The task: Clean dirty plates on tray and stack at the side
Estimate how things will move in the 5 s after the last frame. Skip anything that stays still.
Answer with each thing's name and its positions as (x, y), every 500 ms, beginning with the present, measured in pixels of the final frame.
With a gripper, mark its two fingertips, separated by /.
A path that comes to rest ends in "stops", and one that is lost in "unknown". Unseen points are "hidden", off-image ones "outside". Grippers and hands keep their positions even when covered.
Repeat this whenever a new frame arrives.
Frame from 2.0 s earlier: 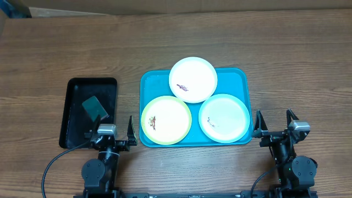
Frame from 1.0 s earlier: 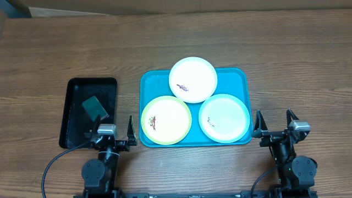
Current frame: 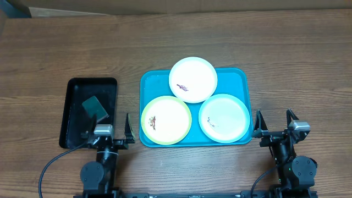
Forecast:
robot's left gripper: (97, 114)/(127, 115) (120, 112)/(141, 135) (93, 115)/(122, 109) (86, 93)/(116, 82) (74, 101)/(99, 87) (82, 114)/(104, 99) (85, 116)/(104, 102) (90, 117)/(104, 107) (93, 115)/(99, 111) (84, 117)/(104, 103) (89, 110)/(94, 106)

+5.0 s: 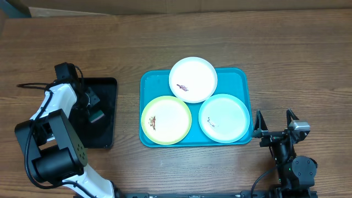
robot's left gripper: (89, 110)/(94, 106) (82, 120)/(103, 106) (97, 115)/(97, 114) (84, 116)/(104, 101) (90, 110)/(97, 105) (97, 119)/(104, 114) (90, 117)/(109, 102) (92, 107)/(94, 106) (95, 119)/(105, 112) (89, 118)/(109, 103) (91, 114)/(101, 107)

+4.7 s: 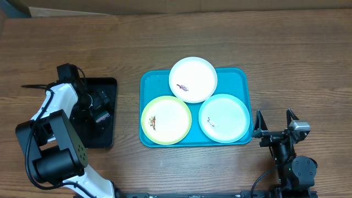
green sponge: (98, 111) (96, 111) (90, 103) (87, 100) (91, 103) (89, 92) (97, 81) (139, 100) (180, 119) stops
robot's left gripper: (86, 118)/(106, 103) (96, 111)/(96, 111) (88, 100)/(88, 100) (88, 99)/(89, 98) (78, 82)/(79, 81) (93, 107)/(93, 107) (111, 66)/(112, 66) (175, 108)/(176, 108) (174, 119)/(185, 117) (156, 105)/(181, 98) (139, 107)/(168, 100)

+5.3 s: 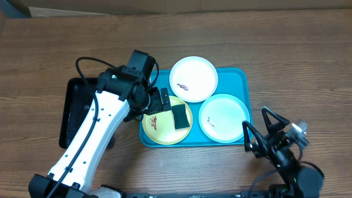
robot's right gripper: (244, 121)/(262, 108) (254, 109)/(280, 103) (234, 90)/(244, 91) (202, 102)/(209, 101) (192, 102)/(200, 100) (194, 108)/(201, 107) (192, 114)/(200, 112) (187, 103)/(195, 101) (188, 105)/(195, 103) (194, 109)/(201, 108) (186, 102)/(194, 101)

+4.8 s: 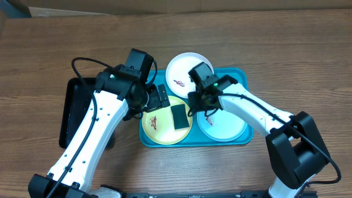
green sponge: (180, 117) (180, 117) (180, 117) (180, 117) (181, 116) (181, 116) (181, 116) (179, 118) (174, 120) (162, 123) (169, 118)
robot's left gripper: (137, 113)/(165, 103) (137, 112)/(165, 102) (137, 112)/(165, 102) (139, 112)/(166, 102) (143, 113)/(169, 104) (160, 119)/(180, 112) (168, 121)/(186, 115) (173, 119)/(185, 115) (170, 123)/(171, 123) (149, 125)/(149, 125) (162, 106)/(162, 106)
robot's right gripper: (192, 106)/(199, 105) (185, 106)/(194, 105) (190, 112)/(196, 111) (190, 113)/(195, 112) (192, 115)/(193, 115) stops

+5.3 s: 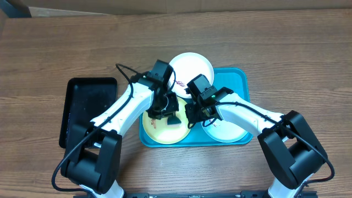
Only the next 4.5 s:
green sponge: (173, 115) (161, 123) (146, 121) (155, 121) (171, 122) (149, 123) (154, 112) (169, 116) (153, 120) (152, 110)
robot's left gripper: (171, 115)/(171, 115) (158, 123)/(158, 123) (140, 119)/(140, 119) (152, 102)/(152, 102) (168, 122)/(168, 122) (141, 123)/(141, 123) (141, 105)/(141, 105) (171, 115)/(171, 115) (148, 119)/(148, 119) (138, 105)/(138, 105)

